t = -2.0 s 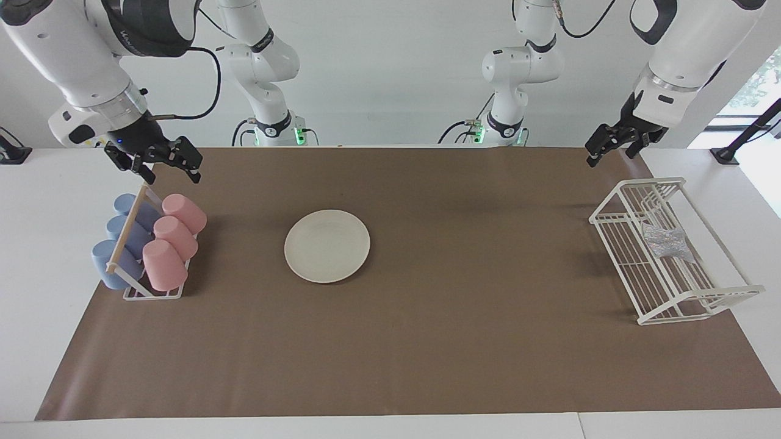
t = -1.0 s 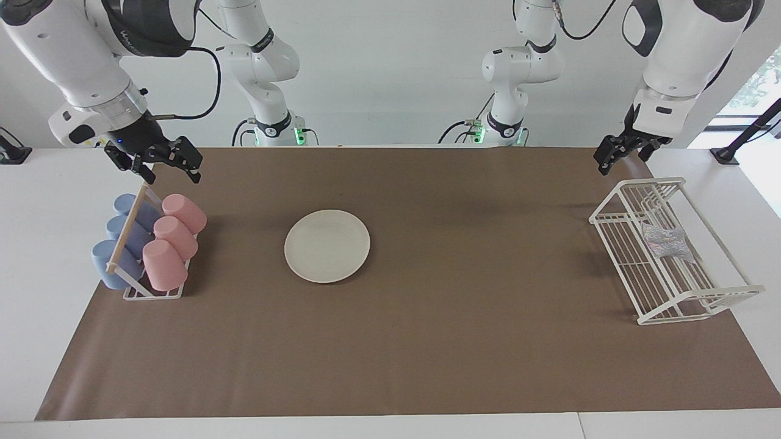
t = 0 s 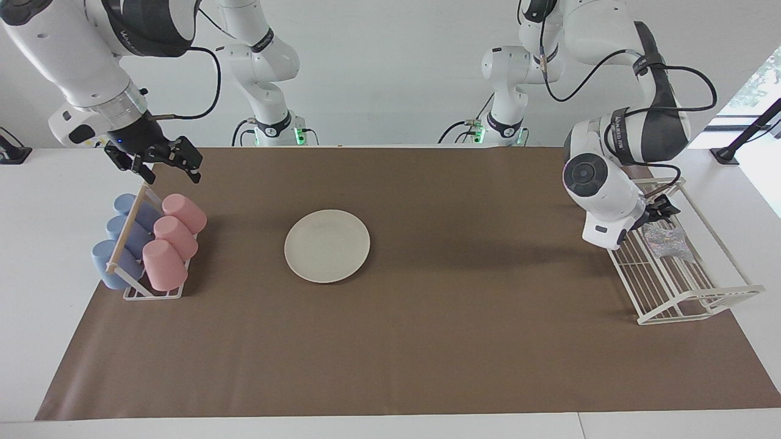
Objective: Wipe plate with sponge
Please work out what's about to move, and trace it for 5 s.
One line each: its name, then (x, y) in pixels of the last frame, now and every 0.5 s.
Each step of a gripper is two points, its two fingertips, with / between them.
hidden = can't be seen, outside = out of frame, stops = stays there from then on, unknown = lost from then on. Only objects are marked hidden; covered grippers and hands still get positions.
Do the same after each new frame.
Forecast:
silver mesh sponge: (666, 241) (666, 241) (666, 241) (670, 243) (674, 243) (672, 232) (641, 224) (576, 203) (514, 194) (454, 184) (411, 176)
robot's left gripper: (627, 238)/(669, 222) (625, 248)/(667, 237) (632, 246)/(672, 236) (646, 244)/(662, 239) (655, 242)/(657, 241) (671, 237)/(673, 237) (637, 215)/(638, 214) (578, 193)/(579, 193) (520, 187)/(520, 187) (465, 172)/(466, 173) (424, 166)/(424, 167)
robot's right gripper: (154, 181)/(197, 181) (154, 181)/(197, 181) (158, 181)/(200, 180) (168, 170)/(198, 186) (193, 164)/(204, 193) (221, 161)/(220, 194) (242, 162)/(239, 194) (259, 158)/(261, 190) (275, 156)/(280, 186) (306, 154)/(316, 183) (355, 164)/(364, 192)

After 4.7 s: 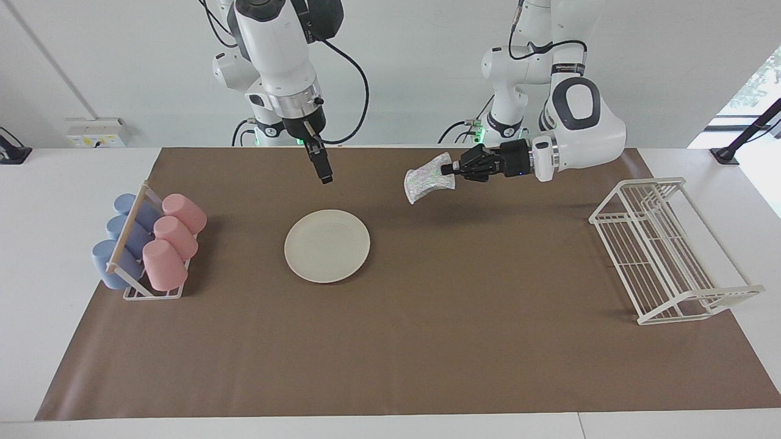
silver mesh sponge: (430, 179) (399, 174) (392, 176) (393, 176) (392, 175) (383, 182) (363, 204) (343, 225) (323, 237) stops
robot's left gripper: (443, 170)/(443, 171) (410, 166)/(410, 167) (408, 166)/(408, 167) (408, 166)/(408, 167) (408, 165)/(408, 166) (406, 164)/(406, 165) (408, 158)/(409, 172) (416, 158)/(417, 180) (439, 162)/(447, 182) (485, 166)/(504, 179) (526, 163)/(556, 168)
robot's right gripper: (318, 154)/(328, 182) (372, 163)/(379, 190) (382, 161)/(389, 189) (385, 157)/(394, 184) (387, 169)/(390, 180) (387, 174)/(388, 177) (375, 184)/(376, 187) (339, 226)/(338, 229) (322, 235)/(322, 238) (319, 239)/(318, 242) (317, 243)/(317, 246)

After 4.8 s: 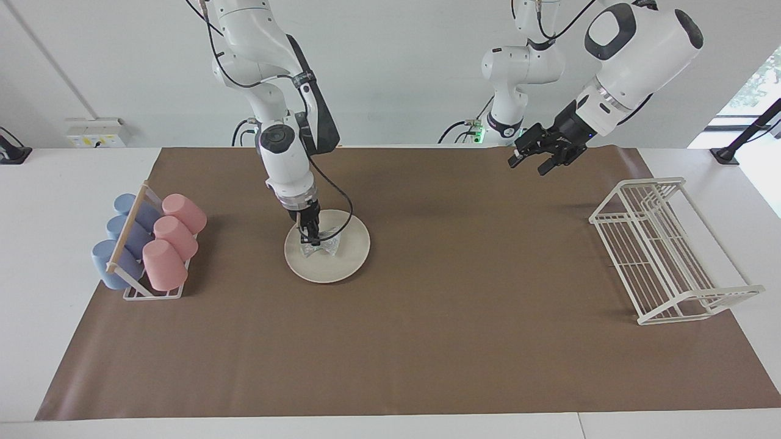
silver mesh sponge: (320, 243) (331, 244) (341, 244) (331, 248) (319, 251) (325, 248) (354, 239) (312, 250) (304, 250) (332, 242) (343, 235)
robot's left gripper: (513, 164)/(540, 171) (558, 159)/(594, 158) (577, 137)/(615, 133) (573, 164)/(611, 160) (577, 164)/(613, 160) (584, 164)/(620, 160) (590, 164)/(625, 159) stops
robot's right gripper: (317, 242)/(317, 245) (320, 248)/(320, 250) (337, 245)/(337, 248) (340, 244)/(339, 247) (309, 253)/(308, 256) (316, 251)/(315, 254) (350, 240)/(350, 243) (309, 252)/(308, 254) (301, 252)/(300, 254) (336, 241)/(336, 244) (342, 236)/(341, 239)

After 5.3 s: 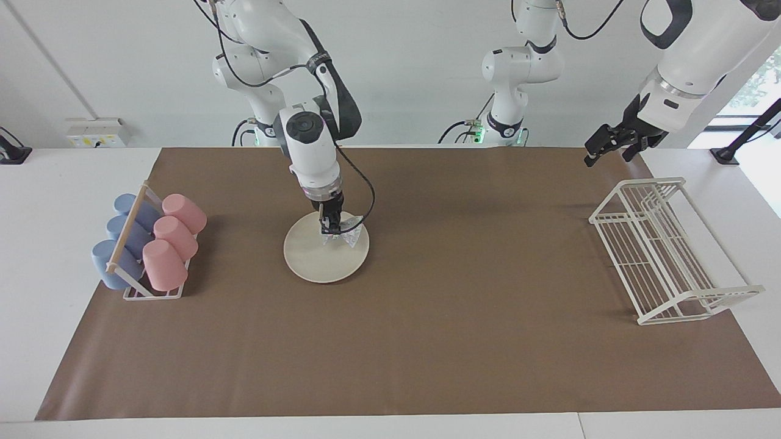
silver mesh sponge: (342, 232) (365, 206) (389, 183) (393, 181) (388, 184) (388, 184) (388, 184) (388, 184) (387, 182) (395, 183) (414, 187)
robot's left gripper: (590, 162)/(626, 157) (590, 162)/(626, 157) (588, 156)/(624, 152) (546, 148)/(575, 153) (479, 158)/(496, 170) (439, 162)/(449, 182) (407, 165)/(415, 186) (399, 167)/(404, 180) (398, 171)/(399, 172) stops
robot's right gripper: (338, 230)/(338, 234) (360, 206)/(360, 210) (391, 179)/(391, 182) (384, 184)/(384, 187) (384, 184)/(384, 187) (384, 184)/(384, 187) (384, 184)/(383, 187) (383, 184)/(383, 187) (383, 184)/(383, 187) (383, 182)/(383, 188) (364, 171)/(365, 200)

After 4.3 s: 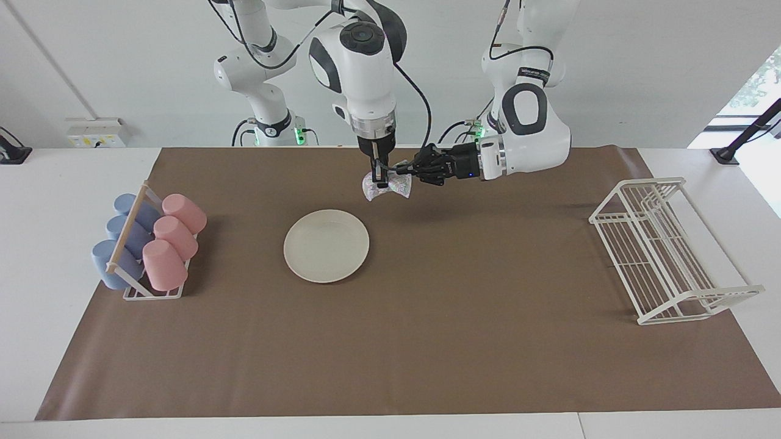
silver mesh sponge: (387, 182) (406, 185) (426, 189) (455, 191) (508, 189) (577, 188) (646, 191) (687, 220) (681, 239) (674, 250) (671, 252)
robot's left gripper: (399, 171)/(399, 172) (399, 169)/(400, 171) (422, 176)/(423, 178) (459, 176)/(460, 177) (509, 172)/(511, 173) (574, 171)/(576, 170) (632, 177)/(635, 176) (671, 212)/(673, 212) (667, 236)/(669, 235) (658, 241)/(660, 240) (645, 245)/(666, 239)
robot's right gripper: (383, 184)/(383, 187) (380, 175)/(380, 195) (308, 174)/(312, 206) (205, 152)/(226, 179) (163, 152)/(199, 162) (170, 153)/(210, 156) (176, 158)/(216, 159) (178, 161)/(218, 161) (171, 167)/(214, 163) (169, 166)/(211, 164) (158, 165)/(202, 163)

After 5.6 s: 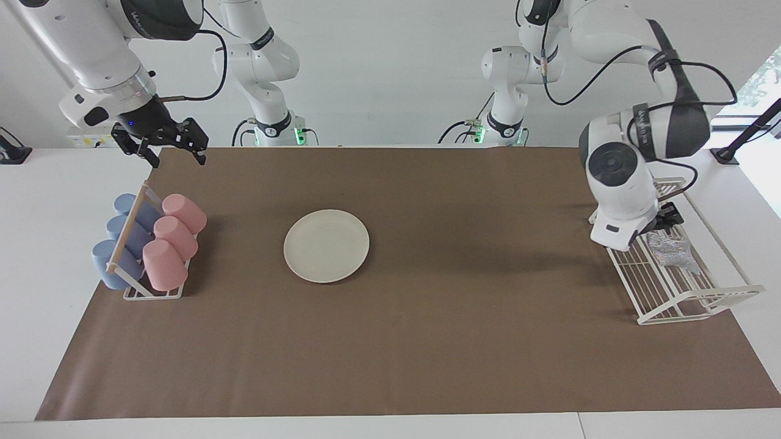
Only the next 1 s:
robot's left gripper: (622, 245)/(665, 231) (634, 220)/(671, 205) (618, 166)/(657, 159)

